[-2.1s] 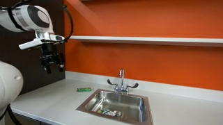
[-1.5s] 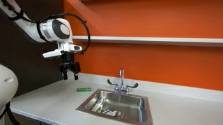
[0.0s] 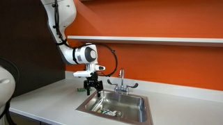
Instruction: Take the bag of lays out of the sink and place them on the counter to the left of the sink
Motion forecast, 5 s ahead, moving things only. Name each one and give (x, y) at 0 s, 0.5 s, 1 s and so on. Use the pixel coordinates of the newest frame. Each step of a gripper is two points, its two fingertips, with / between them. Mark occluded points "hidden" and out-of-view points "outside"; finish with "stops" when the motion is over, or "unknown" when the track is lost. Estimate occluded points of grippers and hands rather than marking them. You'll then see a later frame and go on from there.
gripper: (99, 96)/(89, 95) (103, 101)/(93, 100) (105, 104)/(96, 103) (106, 104)/(96, 102) (105, 107)/(96, 105) (104, 110)/(95, 108) (105, 112)/(96, 109) (109, 113)/(100, 110) (110, 114)/(102, 110) (110, 115)/(103, 111) (109, 114)/(105, 112)

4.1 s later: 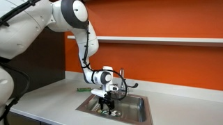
green Lay's chip bag: (106, 114) (107, 114) (107, 113) (107, 112) (107, 110) (104, 104) (101, 98) (97, 92) (81, 91) (70, 94) (67, 97)
gripper: (110, 114)/(102, 111) (109, 115)/(103, 112) (109, 114)/(106, 112) (108, 112)/(107, 111) (108, 109)/(107, 109) (108, 101)/(107, 101) (106, 93)/(106, 93) (99, 90)/(98, 90) (83, 88)/(82, 88) (72, 91)/(71, 91) (69, 94)/(67, 94)

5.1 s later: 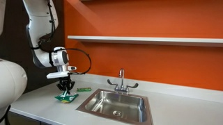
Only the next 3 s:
gripper: (69, 94)/(67, 95) (72, 94)/(63, 95) (74, 91)/(63, 92) (76, 86)/(65, 87) (81, 85)/(70, 85) (85, 88)/(75, 88) (86, 90)/(76, 90)

